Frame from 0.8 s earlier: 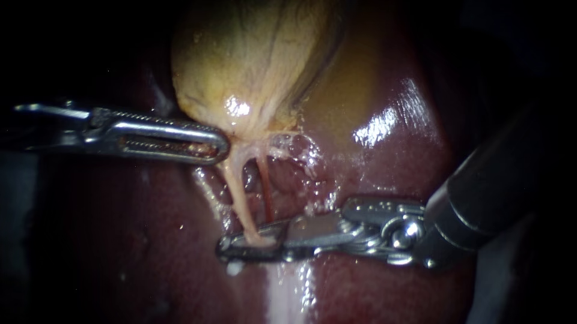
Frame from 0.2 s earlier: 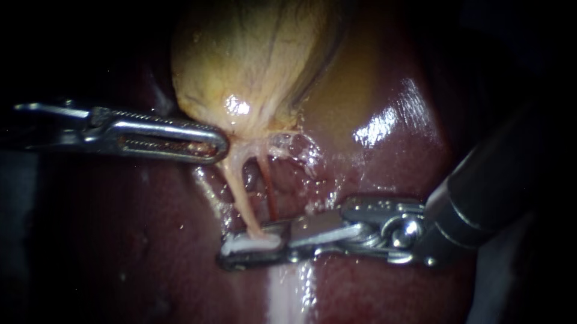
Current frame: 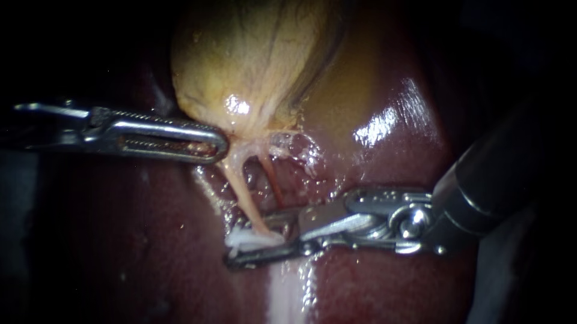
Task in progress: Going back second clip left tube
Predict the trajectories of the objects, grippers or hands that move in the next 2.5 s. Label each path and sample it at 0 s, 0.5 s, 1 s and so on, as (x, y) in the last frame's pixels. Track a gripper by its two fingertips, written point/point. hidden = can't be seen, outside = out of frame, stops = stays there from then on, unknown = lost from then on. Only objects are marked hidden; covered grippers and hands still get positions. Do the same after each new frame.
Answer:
left gripper: (225, 141)/(224, 150) (224, 141)/(223, 150) (224, 141)/(223, 150) (240, 139)/(239, 148) (257, 137)/(256, 146) (267, 136)/(266, 145)
right gripper: (237, 224)/(226, 264) (258, 207)/(241, 257) (321, 170)/(320, 226) (331, 164)/(333, 222) (342, 158)/(345, 218) (348, 155)/(352, 215)

